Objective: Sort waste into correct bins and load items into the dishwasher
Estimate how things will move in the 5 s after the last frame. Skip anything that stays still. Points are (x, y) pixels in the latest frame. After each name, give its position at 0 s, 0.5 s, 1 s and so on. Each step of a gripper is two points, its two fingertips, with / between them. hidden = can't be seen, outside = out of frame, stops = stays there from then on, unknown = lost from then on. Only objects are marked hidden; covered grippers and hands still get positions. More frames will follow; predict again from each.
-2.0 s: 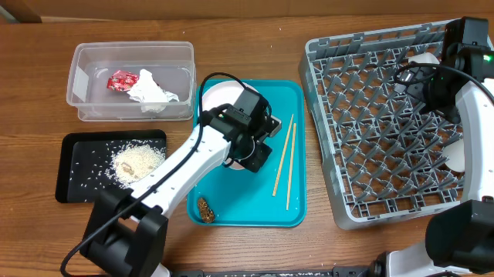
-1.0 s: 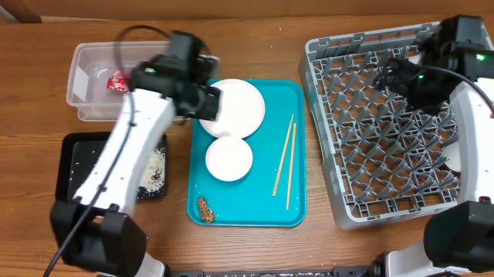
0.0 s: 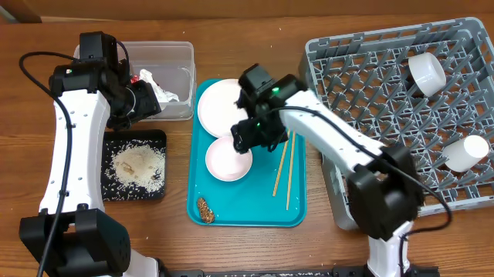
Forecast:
small pink bowl: (229, 158) (231, 158) (278, 96) (325, 68) (372, 63) (396, 62) (385, 68) (375, 74) (368, 77) stops
wooden chopstick: (283, 155) (283, 155) (283, 155) (283, 155) (283, 155) (283, 155) (283, 155) (283, 155) (283, 155) (283, 155) (285, 144)
robot's right gripper: (239, 151)/(264, 143) (252, 155)/(253, 155) (281, 129)/(281, 129) (419, 47)/(419, 47) (414, 70)/(414, 70) (385, 83)/(395, 85) (336, 72)/(371, 81) (268, 133)/(298, 135) (256, 163)/(283, 164) (267, 173)/(281, 174) (275, 178)/(275, 178)

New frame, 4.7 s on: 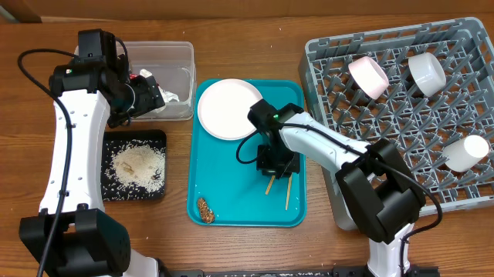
wooden chopstick: (283, 155) (286, 137) (311, 123) (342, 115) hidden hidden hidden hidden hidden hidden hidden
wooden chopstick: (291, 166) (291, 166) (291, 166) (291, 166) (291, 166) (291, 166) (291, 166) (291, 166) (290, 163) (286, 156) (294, 135)
robot's right gripper: (270, 177)/(277, 177) (281, 168)/(281, 168) (327, 136)/(327, 136) (346, 137)/(346, 137) (342, 153)/(352, 152) (304, 116)/(323, 114) (279, 149)/(299, 147) (284, 165)/(302, 165) (283, 174)/(295, 174) (284, 178)/(284, 178) (293, 140)/(293, 140)

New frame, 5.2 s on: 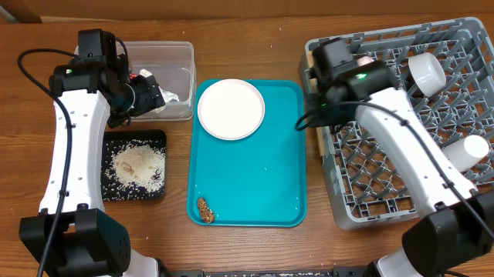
wooden chopstick: (316, 105) (343, 122) (338, 133) (338, 133) (338, 133) hidden (338, 133) stops
pale pink plate: (231, 109) (231, 109) (231, 109) (231, 109) (232, 113) (242, 124) (277, 93) (354, 38) (372, 48) stops
robot's right gripper: (321, 117)/(321, 117) (346, 133)/(346, 133) (335, 120)/(346, 118) (273, 80)/(295, 75) (257, 114)/(277, 111) (271, 123)/(272, 123) (305, 83)/(305, 83) (417, 40)/(418, 40) (422, 55)/(422, 55) (397, 55)/(397, 55) (396, 67)/(396, 68)

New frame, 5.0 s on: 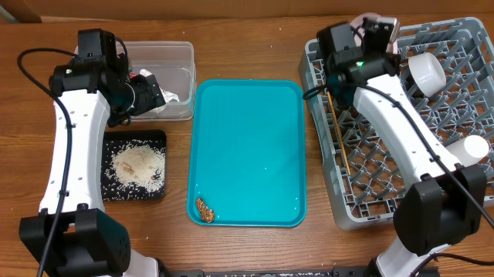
pale pink plate: (374, 45) (367, 48) (367, 47) (366, 46) (356, 56) (346, 66) stops
robot's left gripper: (131, 114)/(162, 99) (131, 113)/(161, 99) (131, 114)/(162, 99) (131, 114)/(162, 99) (131, 114)/(162, 100) (131, 114)/(162, 100) (145, 121)/(177, 109) (182, 182)/(217, 180) (197, 205)/(231, 207) (196, 220)/(223, 218) (205, 215)/(212, 215)
robot's right gripper: (396, 67)/(396, 68) (388, 66)/(388, 66) (393, 61)/(393, 61) (388, 65)/(388, 65) (379, 71)/(381, 71) (337, 80)/(361, 82) (366, 84)/(402, 97) (377, 103)/(416, 122) stops

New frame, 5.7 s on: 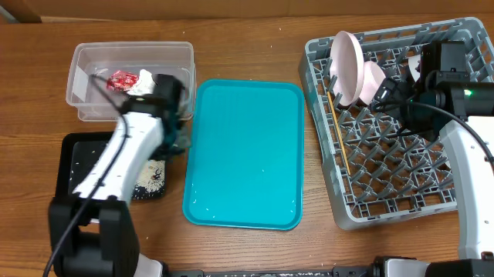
robot's left gripper: (163, 153)/(169, 151) (108, 156)/(112, 152) (114, 172)/(121, 165) (110, 178)/(127, 163) (127, 134)/(154, 123) (134, 145)/(162, 137) (121, 137)/(162, 127) (123, 139)/(163, 128) stops
robot's right gripper: (375, 104)/(414, 123) (375, 106)/(414, 126) (375, 107)/(414, 126) (375, 106)/(414, 125) (347, 84)/(387, 88) (349, 103)/(390, 105) (364, 119)/(408, 121) (359, 120)/(400, 122) (353, 124)/(393, 127) (366, 122)/(411, 124) (371, 143)/(416, 143)

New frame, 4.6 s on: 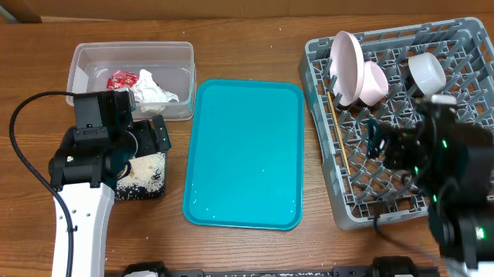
robot's left gripper: (124, 139)/(164, 129) (124, 139)/(164, 129) (124, 139)/(164, 129) (124, 139)/(164, 129) (124, 139)/(164, 129) (124, 139)/(164, 129) (124, 139)/(164, 129) (119, 138)/(161, 128) (125, 146)/(165, 138) (125, 165)/(163, 157) (124, 168)/(162, 159)
robot's right gripper: (370, 123)/(416, 125) (371, 144)/(417, 143) (370, 147)/(415, 145) (372, 148)/(416, 147) (363, 155)/(404, 155) stops

